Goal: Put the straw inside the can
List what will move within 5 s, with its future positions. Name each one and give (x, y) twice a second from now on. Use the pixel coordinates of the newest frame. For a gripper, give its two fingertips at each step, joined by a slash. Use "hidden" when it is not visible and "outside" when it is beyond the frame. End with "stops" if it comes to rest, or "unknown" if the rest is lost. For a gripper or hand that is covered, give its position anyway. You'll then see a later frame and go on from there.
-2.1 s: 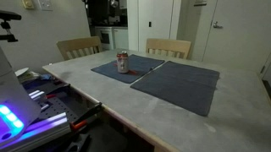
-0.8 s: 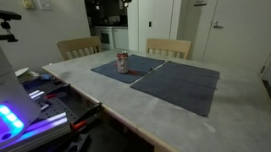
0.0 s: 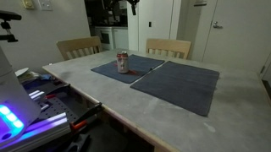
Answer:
gripper: (134, 15)/(116, 20) (130, 17)/(113, 22) (124, 17)/(108, 22) (113, 18)/(101, 23) (107, 27)/(97, 33) (113, 42)/(105, 47) (118, 45)/(109, 50) (119, 50)/(110, 55) (119, 54)/(110, 59) (120, 57)/(111, 62) (120, 58)/(111, 63)

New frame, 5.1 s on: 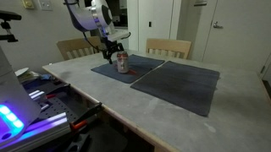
gripper: (121, 58)/(112, 64) (123, 62)/(113, 67) (124, 64)/(114, 69) (126, 63)/(115, 68) (126, 63)/(116, 67) (125, 64)/(116, 67) (124, 65)/(117, 68) stops

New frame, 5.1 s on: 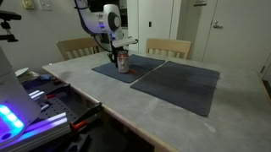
orange straw: (126, 68) (126, 68) (126, 68) (126, 69) (125, 70) (125, 70) (124, 70) (124, 70) (124, 69) (127, 65) (131, 58)
gripper: (123, 65)/(117, 67) (123, 63)/(120, 65) (124, 63)/(119, 65) (122, 65)/(120, 65) (121, 65)/(121, 65) (123, 64)/(117, 66) (121, 66)/(117, 67) (120, 67)/(119, 67) (120, 65)/(119, 66) (123, 61)/(122, 62) (125, 56)/(124, 57)

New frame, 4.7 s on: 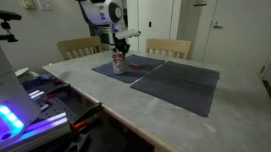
orange straw: (129, 63) (133, 54) (137, 41) (130, 34) (123, 28) (118, 27) (118, 27) (119, 29) (120, 34) (122, 39) (122, 41)
gripper: (124, 59)/(123, 60) (127, 52)/(126, 52) (132, 40)/(131, 40) (130, 29)/(128, 30) (122, 21)/(121, 21) (118, 19)/(116, 19) (120, 15)/(118, 16) (120, 13)/(118, 13) (121, 20)/(119, 20) (123, 25)/(121, 25) (122, 28)/(120, 28)

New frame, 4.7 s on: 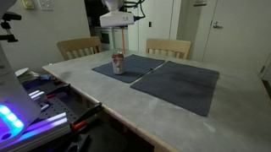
orange straw: (123, 40) (120, 41) (122, 38) (120, 39) (119, 41) (119, 39) (119, 39) (119, 39) (120, 39) (119, 39) (117, 40)

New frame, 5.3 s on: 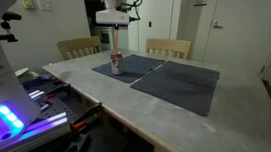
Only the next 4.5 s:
orange straw: (116, 41) (116, 42) (116, 44) (116, 45) stops
gripper: (118, 28)/(117, 28) (118, 30)/(117, 30) (119, 32)/(117, 31) (119, 33)/(118, 33) stops

